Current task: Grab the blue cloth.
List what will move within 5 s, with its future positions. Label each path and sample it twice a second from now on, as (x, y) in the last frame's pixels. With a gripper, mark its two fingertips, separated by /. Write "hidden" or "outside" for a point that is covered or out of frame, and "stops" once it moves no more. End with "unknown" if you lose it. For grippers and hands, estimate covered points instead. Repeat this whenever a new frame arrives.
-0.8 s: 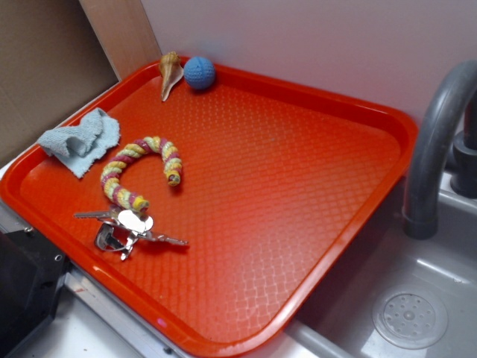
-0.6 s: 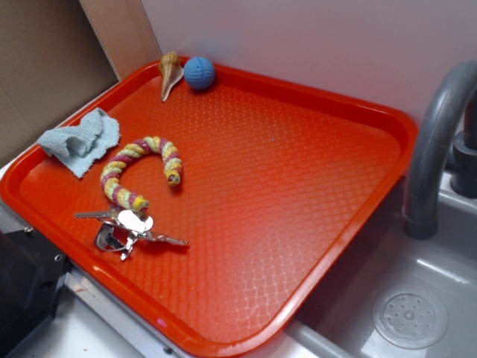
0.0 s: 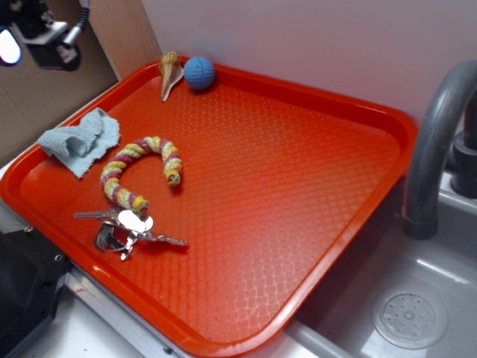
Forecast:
robot's right gripper: (19, 58)/(65, 58) (22, 83)/(72, 70) (37, 94)/(86, 84) (65, 118)/(114, 112) (67, 127)/(108, 124) (83, 136)/(99, 135) (87, 139)/(99, 138) (63, 130)/(85, 128) (43, 133)/(87, 127) (35, 146)/(81, 140) (38, 162)/(83, 156)

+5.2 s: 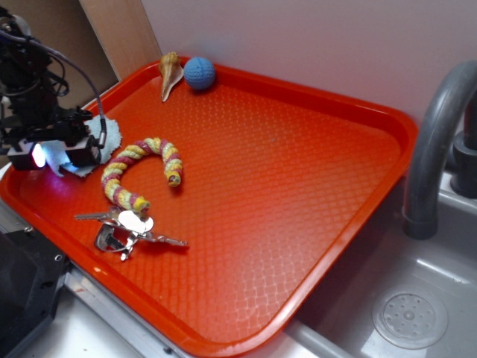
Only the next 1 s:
light blue cloth: (80, 146) (88, 139) (91, 137)
robot's right gripper: (45, 159)/(86, 156) (76, 144)/(95, 142) (78, 144)/(91, 143)

